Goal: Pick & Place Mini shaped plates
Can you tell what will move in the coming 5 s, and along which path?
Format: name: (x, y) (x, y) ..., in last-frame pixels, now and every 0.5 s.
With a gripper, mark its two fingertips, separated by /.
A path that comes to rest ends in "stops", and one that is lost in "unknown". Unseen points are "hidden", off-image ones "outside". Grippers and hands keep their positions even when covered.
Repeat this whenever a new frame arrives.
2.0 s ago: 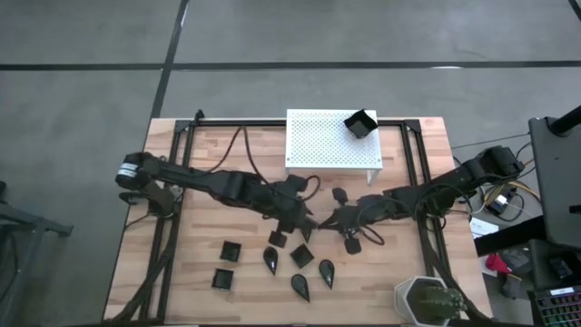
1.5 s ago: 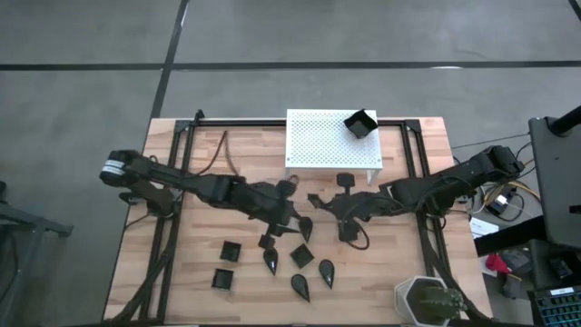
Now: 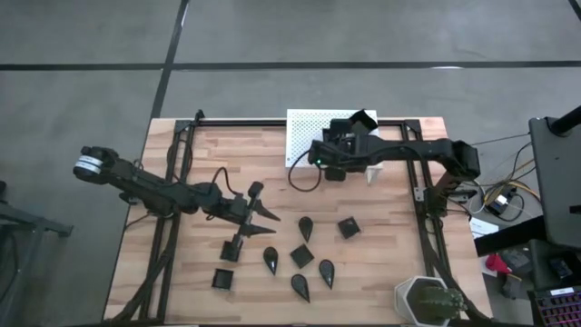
robot's right gripper: (330, 145)/(330, 145) (328, 144)/(328, 144) (329, 143)/(329, 143) (330, 143)/(330, 143) (329, 144)/(329, 144) (330, 147)/(330, 142) (330, 146)/(331, 140) (328, 152)/(329, 145) (324, 179)/(325, 173) (337, 218)/(337, 214) (344, 236)/(344, 231)

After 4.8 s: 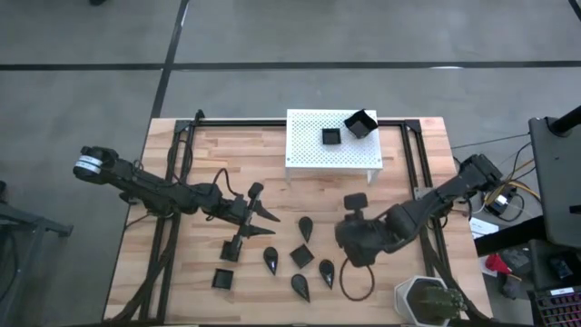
robot's right gripper: (341, 231)/(341, 226) (347, 244)/(346, 240) (353, 242)/(352, 237) (354, 238)/(353, 233) (352, 239)/(351, 235) (353, 239)/(352, 234) (352, 237)/(351, 232) (353, 235)/(352, 231) (353, 234)/(353, 232) (352, 233)/(352, 233) (342, 233)/(342, 233)

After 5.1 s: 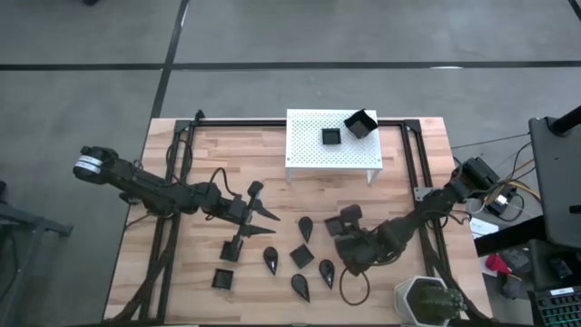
black square mini plate: (335, 225) (329, 201) (328, 167) (329, 144) (330, 133) stops
robot's right gripper: (340, 233)/(340, 233) (335, 211)/(335, 211) (332, 176)/(332, 175) (332, 149)/(332, 149) (333, 141)/(333, 141) (333, 141)/(333, 141) (333, 140)/(333, 140) (333, 141)/(334, 138) (330, 145)/(330, 140) (321, 170)/(321, 167) (305, 215)/(305, 215)

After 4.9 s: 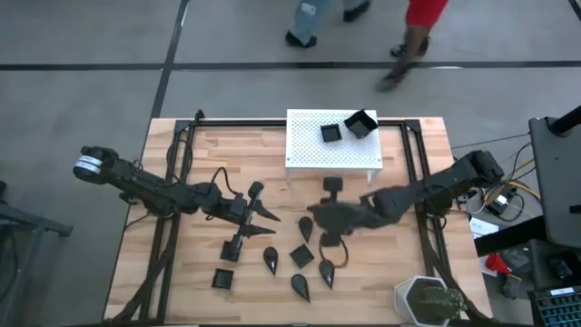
black square mini plate: (231, 252) (231, 252) (231, 252) (231, 252) (231, 252) (231, 252) (231, 252) (231, 252) (231, 252) (231, 253) (251, 244)
robot's left gripper: (280, 221)/(276, 232) (277, 229)/(274, 238) (248, 243)/(250, 250) (234, 255)/(238, 261) (217, 252)/(222, 257) (220, 243)/(225, 246) (221, 243)/(226, 247) (221, 245)/(226, 249) (221, 245)/(226, 249) (228, 247)/(228, 247) (249, 237)/(249, 237)
robot's right gripper: (308, 207)/(308, 207) (305, 218)/(305, 218) (305, 222)/(305, 222) (305, 225)/(305, 225) (305, 225)/(305, 225) (305, 225)/(305, 225) (304, 226)/(304, 226) (304, 226)/(304, 226) (304, 226)/(304, 226) (304, 226)/(304, 226) (304, 231)/(304, 231)

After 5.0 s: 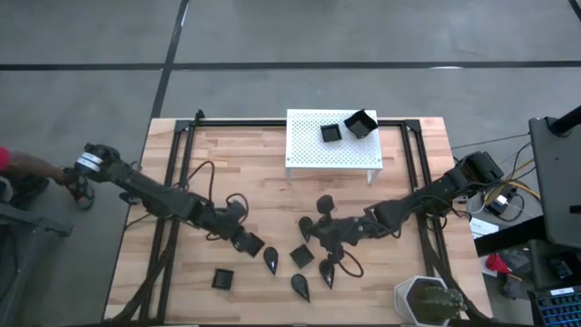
black square mini plate: (251, 244) (271, 235) (278, 231) (279, 236) stops
robot's left gripper: (249, 237)/(249, 237) (267, 226)/(267, 226) (274, 223)/(274, 223) (276, 228)/(276, 228) stops
robot's right gripper: (304, 231)/(304, 231) (302, 241)/(299, 235) (296, 247)/(294, 243) (289, 249)/(287, 246) (286, 248)/(284, 245) stops

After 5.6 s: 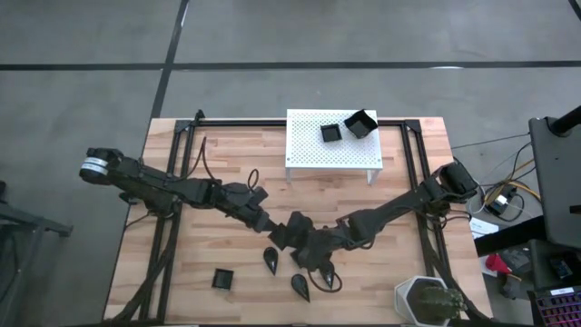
black square mini plate: (281, 236) (286, 230) (294, 219) (314, 183) (324, 161) (326, 147) (329, 133) stops
robot's left gripper: (278, 228)/(280, 230) (278, 222)/(279, 226) (280, 216)/(280, 223) (281, 225)/(279, 234) (282, 226)/(279, 235) (282, 226)/(279, 235) (280, 226)/(277, 235) (276, 231)/(273, 241) stops
robot's right gripper: (286, 244)/(286, 244) (290, 242)/(290, 242) (297, 228)/(297, 228) (316, 195)/(316, 195) (326, 159)/(326, 159) (319, 133)/(319, 132) (319, 133)/(319, 133) (324, 131)/(324, 131) (325, 132)/(325, 132) (325, 132)/(326, 131) (319, 136)/(324, 131)

